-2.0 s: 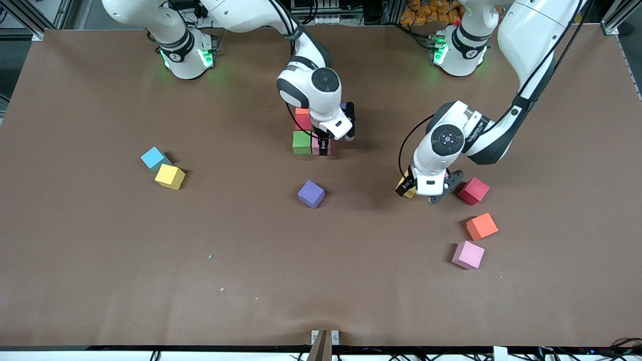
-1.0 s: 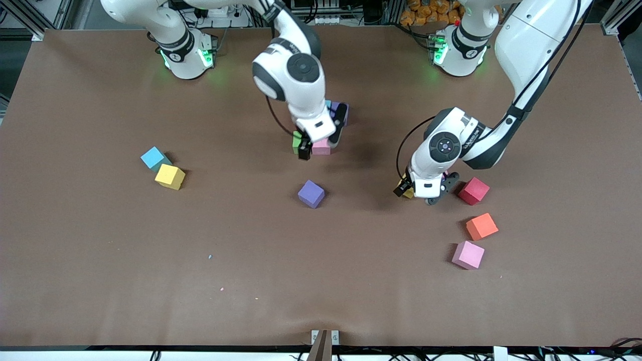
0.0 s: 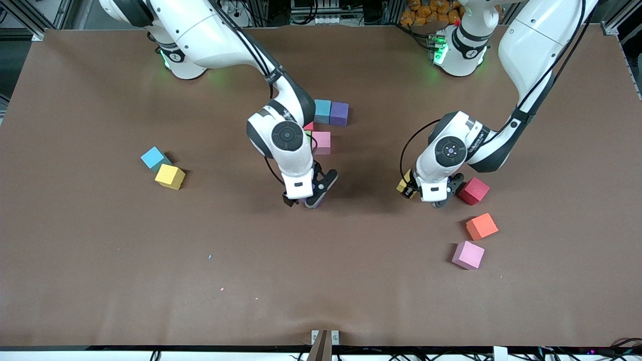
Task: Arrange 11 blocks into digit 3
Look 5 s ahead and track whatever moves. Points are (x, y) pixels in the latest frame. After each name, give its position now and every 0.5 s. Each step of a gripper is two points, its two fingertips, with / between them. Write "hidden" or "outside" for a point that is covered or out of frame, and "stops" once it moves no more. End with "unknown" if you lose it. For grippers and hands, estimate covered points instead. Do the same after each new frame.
purple block: hidden hidden (312, 196) hidden hidden hidden hidden hidden hidden (302, 158) (302, 158)
yellow block: (409, 183) (398, 181) (387, 177) (370, 164) (362, 158) (354, 151) (347, 146) (344, 145) stops
robot's left gripper: (407, 192)/(416, 179) (404, 193)/(413, 180) (385, 185)/(393, 171) (369, 172)/(374, 157) (363, 165)/(364, 149) (351, 156)/(352, 141) (346, 154)/(347, 138) (344, 153)/(346, 137) stops
robot's right gripper: (296, 202)/(313, 181) (307, 201)/(322, 181) (306, 203)/(321, 184) (308, 203)/(320, 193) (297, 189)/(312, 183) (293, 175)/(308, 173) (294, 170)/(308, 169) (294, 167)/(309, 166) stops

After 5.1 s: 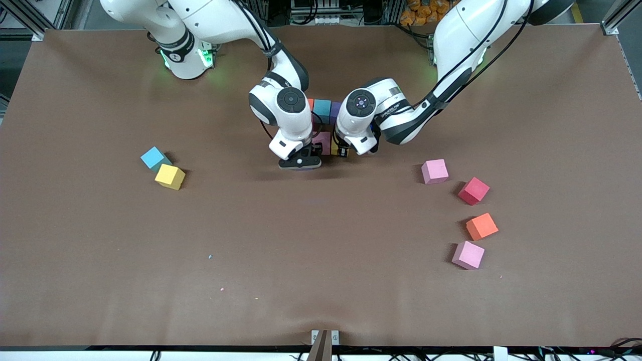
yellow block: (170, 176) (170, 176) (170, 176) (170, 176) hidden (170, 176) (170, 176) (170, 176) (170, 177) (172, 181) (198, 187)
robot's left gripper: (340, 152)/(342, 137) (339, 156)/(343, 133) (338, 160)/(342, 137) (341, 162)/(345, 138) (347, 170)/(352, 145) (381, 189)/(395, 166) (413, 182)/(436, 165) (433, 176)/(461, 169) (425, 172)/(452, 167) (428, 174)/(454, 171) (430, 175)/(446, 173)
robot's right gripper: (295, 162)/(309, 161) (290, 161)/(315, 159) (282, 164)/(308, 163) (236, 183)/(262, 189) (189, 194)/(215, 202) (151, 190)/(177, 195) (157, 179)/(182, 184) (151, 179)/(176, 183) (156, 173)/(180, 177) (164, 173)/(178, 176) (187, 182)/(202, 182)

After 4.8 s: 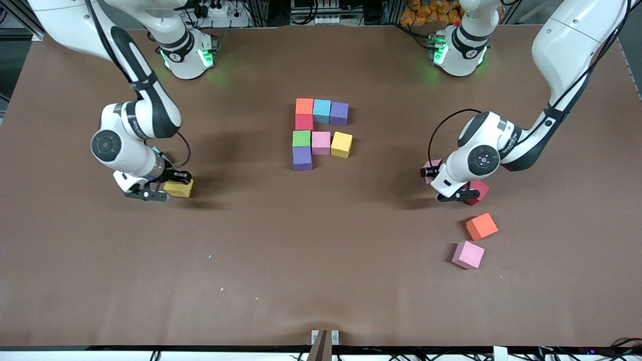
yellow block: (179, 186) (219, 188) (271, 185) (292, 181) (300, 180) stops
pink block: (434, 171) (437, 177) (443, 184) (445, 190) (435, 190) (434, 192) stops
robot's left gripper: (427, 174)/(450, 171) (431, 179)/(447, 177) (438, 189)/(453, 183) (441, 195)/(456, 188) (430, 197)/(445, 189) stops
robot's right gripper: (172, 180)/(186, 181) (209, 184)/(225, 182) (263, 182)/(278, 180) (283, 180)/(298, 179) (291, 177)/(306, 176) stops

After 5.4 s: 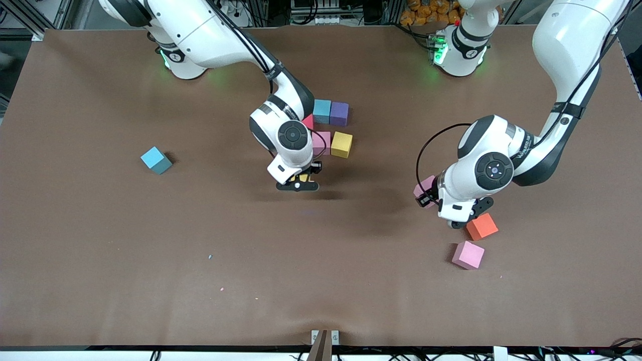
pink block: (426, 192) (426, 192) (426, 192) (420, 190) (410, 187) (400, 184) (393, 181) (387, 179) (377, 178) (359, 178) (344, 178)
robot's left gripper: (423, 199)/(436, 189) (423, 199)/(436, 189) (422, 199)/(435, 190) (414, 196)/(427, 187) (400, 191)/(413, 181) (396, 191)/(409, 180) (389, 188)/(400, 177) (384, 186)/(395, 175) (374, 182)/(384, 170) (357, 186)/(364, 171) (343, 187)/(346, 172)
robot's right gripper: (293, 173)/(307, 174) (293, 174)/(307, 174) (295, 173)/(309, 173) (295, 173)/(309, 172) (290, 172)/(316, 172) (275, 180)/(304, 180) (243, 197)/(274, 195) (214, 194)/(246, 188) (180, 184)/(215, 175) (150, 180)/(187, 169) (134, 168)/(172, 157)

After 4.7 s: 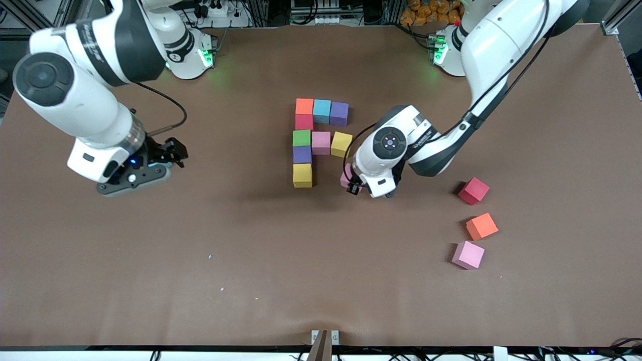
pink block: (352, 178) (340, 178) (330, 178) (327, 178) (325, 177) stops
robot's left gripper: (351, 186)/(356, 172) (340, 186)/(341, 171) (331, 187)/(331, 172) (328, 186)/(328, 171) (325, 185)/(325, 171) (321, 182)/(321, 168) (322, 185)/(322, 166) (322, 191)/(322, 166) (347, 207)/(348, 181) (386, 235)/(398, 210) (428, 241)/(454, 231)
robot's right gripper: (143, 175)/(180, 164) (130, 167)/(169, 156) (107, 167)/(145, 157) (92, 158)/(131, 148) (65, 150)/(105, 143) (58, 149)/(99, 142) (53, 147)/(95, 140) (50, 147)/(92, 141) (53, 149)/(94, 143) (42, 149)/(84, 143) (43, 150)/(85, 144)

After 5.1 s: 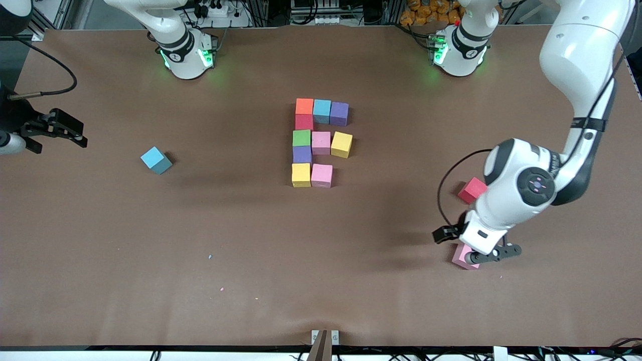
pink block: (467, 255) (467, 255) (467, 255) (467, 255) (464, 252) (456, 238) (441, 216) (421, 190) (394, 182) (377, 183) (367, 185)
robot's left gripper: (437, 242)/(466, 235) (460, 247)/(491, 254) (464, 250)/(492, 265) (459, 249)/(485, 265) (461, 252)/(477, 262) (454, 242)/(469, 254) (433, 207)/(445, 220) (417, 184)/(427, 197) (393, 172)/(400, 186) (373, 175)/(378, 190) (363, 177)/(365, 192)

